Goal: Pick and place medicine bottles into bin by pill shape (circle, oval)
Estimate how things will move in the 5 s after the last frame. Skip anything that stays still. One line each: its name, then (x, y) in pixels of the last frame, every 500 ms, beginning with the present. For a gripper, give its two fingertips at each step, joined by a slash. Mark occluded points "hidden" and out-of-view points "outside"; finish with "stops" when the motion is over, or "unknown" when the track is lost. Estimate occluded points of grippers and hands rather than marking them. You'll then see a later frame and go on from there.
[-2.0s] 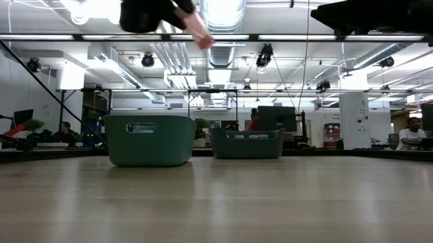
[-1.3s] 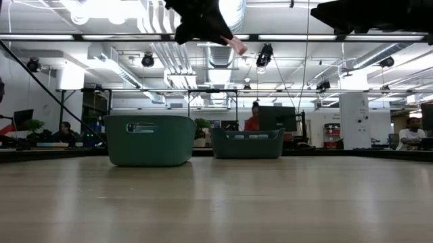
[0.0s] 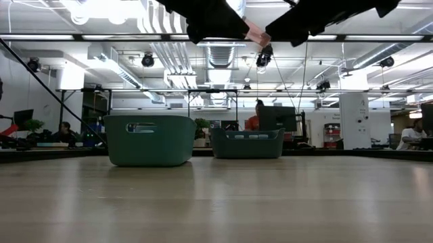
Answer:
translucent pink medicine bottle: (255, 32) (257, 28) (257, 28) (263, 23) (264, 8) (265, 3) (265, 2) (265, 2) (262, 11) (248, 59) (248, 60)
robot's left gripper: (241, 34)/(243, 30) (244, 30)/(246, 25) (244, 28)/(247, 22) (230, 15)/(232, 4) (236, 4)/outside (256, 3)/outside outside outside (262, 9)/(264, 3) (249, 58)/(251, 55) (249, 57)/(251, 54)
robot's right gripper: (267, 29)/(263, 35) (264, 31)/(261, 36) (264, 32)/(262, 36) (270, 37)/(267, 41) (267, 9)/(265, 14) (264, 7)/(262, 13) (264, 6)/(263, 12) (265, 5)/(263, 11) (268, 6)/(263, 21) (265, 11)/(261, 26) (252, 35)/(249, 46)

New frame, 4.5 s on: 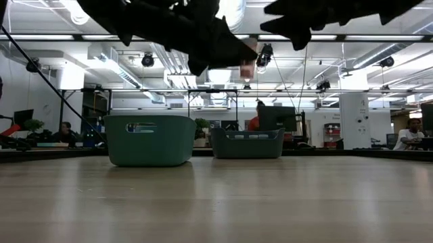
translucent pink medicine bottle: (248, 59) (248, 60) (247, 62) (246, 63) (247, 65) (246, 69) (246, 75) (244, 84) (240, 109) (236, 134) (239, 137)
robot's left gripper: (249, 58)/(251, 55) (249, 57)/(251, 54) (248, 60)/(250, 56) (247, 63)/(249, 60) (248, 61)/(250, 57) (247, 61)/(251, 56) (213, 39)/(214, 32) (194, 24)/(193, 18) (187, 15)/(188, 10) stops
robot's right gripper: (265, 11)/(261, 26) (252, 35)/(249, 46) (243, 45)/(241, 53) (243, 40)/(242, 48) (244, 45)/(243, 51) (244, 46)/(243, 50) (242, 56)/(243, 60) (242, 71)/(245, 73) (229, 107)/(233, 108) (231, 127)/(236, 127) (233, 129)/(238, 129)

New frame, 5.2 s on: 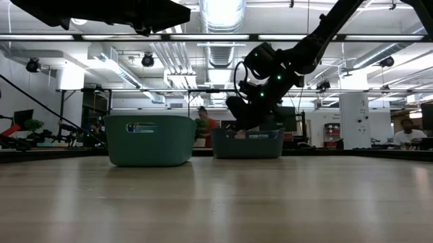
robot's left gripper: (188, 17)/(188, 12) (188, 17)/(188, 12) (188, 17)/(188, 12) (188, 17)/(188, 12) (188, 17)/(188, 12) (185, 8)/outside outside (161, 9)/outside (139, 11)/outside (126, 27)/(120, 17) (116, 35)/(110, 26)
robot's right gripper: (235, 129)/(240, 130) (234, 128)/(240, 129) (233, 128)/(241, 129) (234, 125)/(241, 126) (234, 79)/(238, 82) (254, 33)/(253, 40) (272, 23)/(268, 31) (289, 16)/(284, 23) (303, 8)/(297, 15) (317, 10)/(311, 17) (327, 16)/(322, 23)

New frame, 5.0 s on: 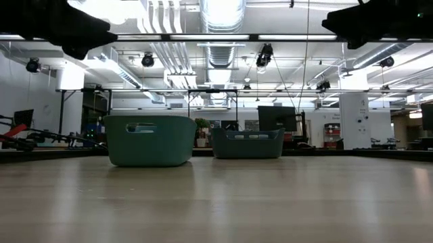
robot's left gripper: (116, 35)/(110, 26) (107, 39)/(100, 30) (105, 50)/(99, 42) (106, 62)/(100, 54) (106, 63)/(101, 56) (107, 65)/(102, 58) stops
robot's right gripper: (327, 16)/(322, 23) (334, 24)/(330, 29) (342, 25)/(337, 31) (340, 41)/(335, 47) (336, 66)/(332, 70) (334, 74)/(332, 78) stops

